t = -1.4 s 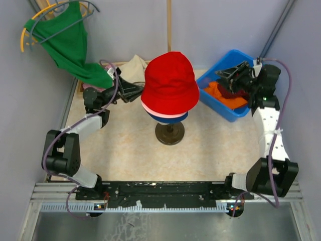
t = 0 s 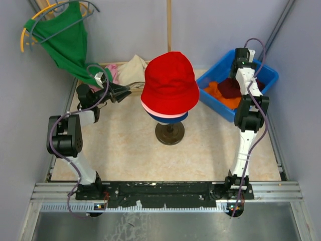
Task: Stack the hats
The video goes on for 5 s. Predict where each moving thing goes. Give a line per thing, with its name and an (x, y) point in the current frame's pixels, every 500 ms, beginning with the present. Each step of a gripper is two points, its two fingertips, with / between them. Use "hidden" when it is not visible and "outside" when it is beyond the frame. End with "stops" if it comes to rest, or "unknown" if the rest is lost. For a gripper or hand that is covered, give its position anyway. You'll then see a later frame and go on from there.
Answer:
maroon bucket hat: (239, 88) (238, 82) (236, 77) (237, 61) (222, 35) (194, 28) (172, 43) (168, 49) (168, 52) (170, 52) (172, 53)
robot's left gripper: (131, 92)/(129, 88) (131, 92)/(130, 89) (131, 90)/(131, 87) (130, 86)/(130, 84) (128, 81)/(128, 78) (127, 81)/(127, 79) (127, 84)/(127, 81) (127, 81)/(125, 77) (135, 74)/(127, 66) (141, 62)/(132, 53) (145, 57)/(144, 56)
robot's right gripper: (235, 78)/(247, 81) (239, 81)/(245, 82) (243, 80)/(243, 80) (253, 45)/(253, 45) (234, 17)/(234, 17) (209, 2)/(209, 2) (181, 23)/(181, 23) (170, 36)/(170, 36) (173, 40)/(173, 40) (172, 43)/(172, 43) (172, 46)/(172, 46)

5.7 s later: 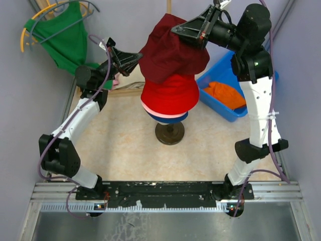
maroon bucket hat: (174, 49) (173, 54) (172, 58) (170, 65) (169, 69) (171, 71) (171, 72) (172, 71) (172, 73) (172, 76) (172, 79)
robot's left gripper: (143, 54)/(143, 54) (142, 50)/(142, 50) (142, 53)/(142, 53) (141, 63)/(141, 63) (139, 70)/(139, 70) (144, 76)/(144, 76) (145, 76)/(145, 76) (146, 75)/(146, 75) (146, 75)/(146, 75) (146, 79)/(146, 79) (147, 86)/(147, 86)
robot's right gripper: (170, 31)/(170, 31) (171, 29)/(171, 29) (174, 38)/(174, 38) (171, 49)/(171, 49) (204, 55)/(205, 60) (206, 80)/(204, 86) (205, 74)/(201, 80) (199, 67)/(194, 74) (197, 68)/(197, 68) (196, 79)/(196, 79) (195, 84)/(195, 84)

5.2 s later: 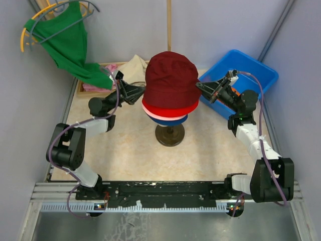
orange bucket hat: (225, 95) (225, 95) (225, 95) (225, 95) (225, 95) (225, 95) (224, 96) (225, 86) (224, 54) (212, 28) (187, 19)
robot's left gripper: (146, 89)/(146, 89) (149, 100)/(149, 100) (143, 97)/(143, 97) (140, 98)/(140, 98) (139, 98)/(139, 97) (137, 100)/(137, 99) (137, 102)/(137, 101) (136, 99)/(136, 99) (132, 89)/(132, 88) (126, 65)/(124, 61) (115, 31)/(95, 22)
robot's right gripper: (195, 85)/(195, 85) (195, 85)/(195, 85) (195, 79)/(195, 84) (210, 79)/(211, 87) (215, 78)/(228, 86) (215, 84)/(228, 88) (215, 87)/(226, 90) (223, 82)/(223, 82) (241, 33)/(241, 33) (221, 3)/(221, 3) outside

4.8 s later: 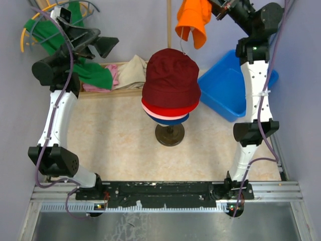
orange bucket hat: (194, 19) (172, 18) (173, 16) (174, 21) (176, 25) (179, 30) (179, 35) (179, 37) (174, 40) (170, 49) (171, 50)
robot's left gripper: (116, 38)/(99, 30) (148, 39)/(129, 24) (166, 39)/(148, 22) (168, 34)/(154, 20) (167, 34)/(163, 28) (155, 28)/(155, 27) (155, 37)/(154, 35) (155, 32)/(155, 32) (143, 29)/(143, 29) (138, 51)/(138, 51) (140, 60)/(140, 60)
robot's right gripper: outside outside outside outside outside (188, 2)/(188, 2) (188, 13)/(188, 13) (187, 14)/(187, 14) (185, 20)/(185, 20) (175, 30)/(175, 32) (206, 24)/(207, 32)

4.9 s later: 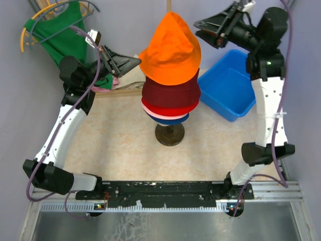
orange bucket hat: (171, 50) (171, 50) (171, 49) (162, 43) (157, 33) (162, 38) (165, 51) (172, 62) (173, 68) (172, 71) (172, 74)
robot's left gripper: (140, 59)/(140, 59) (141, 60)/(141, 60) (141, 60)/(141, 60) (143, 53)/(143, 53) (124, 30)/(124, 30) (126, 45)/(126, 45) (131, 52)/(131, 52) (141, 66)/(141, 66) (144, 76)/(144, 76) (142, 82)/(142, 82) (142, 89)/(142, 89)
robot's right gripper: (195, 24)/(196, 32) (207, 44)/(208, 50) (198, 44)/(199, 51) (194, 39)/(194, 39) (188, 35)/(188, 35) (196, 41)/(196, 41) (196, 56)/(196, 56) (202, 72)/(202, 72) (202, 78)/(202, 78) (201, 78)/(201, 78) (201, 83)/(201, 83)

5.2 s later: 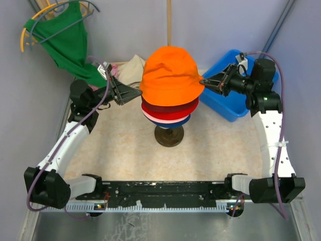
robot's left gripper: (142, 93)/(142, 93) (143, 89)/(143, 89) (144, 89)/(144, 89) (140, 84)/(140, 83) (130, 78)/(131, 76) (135, 74)/(136, 71) (128, 104)/(132, 100) (124, 105)/(132, 99) (116, 100)/(125, 94) (113, 102)/(123, 96) (116, 104)/(125, 98)
robot's right gripper: (201, 82)/(201, 82) (196, 87)/(196, 87) (195, 87)/(195, 87) (195, 82)/(197, 86) (203, 81)/(207, 87) (206, 102)/(210, 107) (220, 128)/(223, 130) (232, 126)/(232, 126) (232, 119)/(232, 119) (233, 117)/(233, 117) (257, 95)/(257, 95)

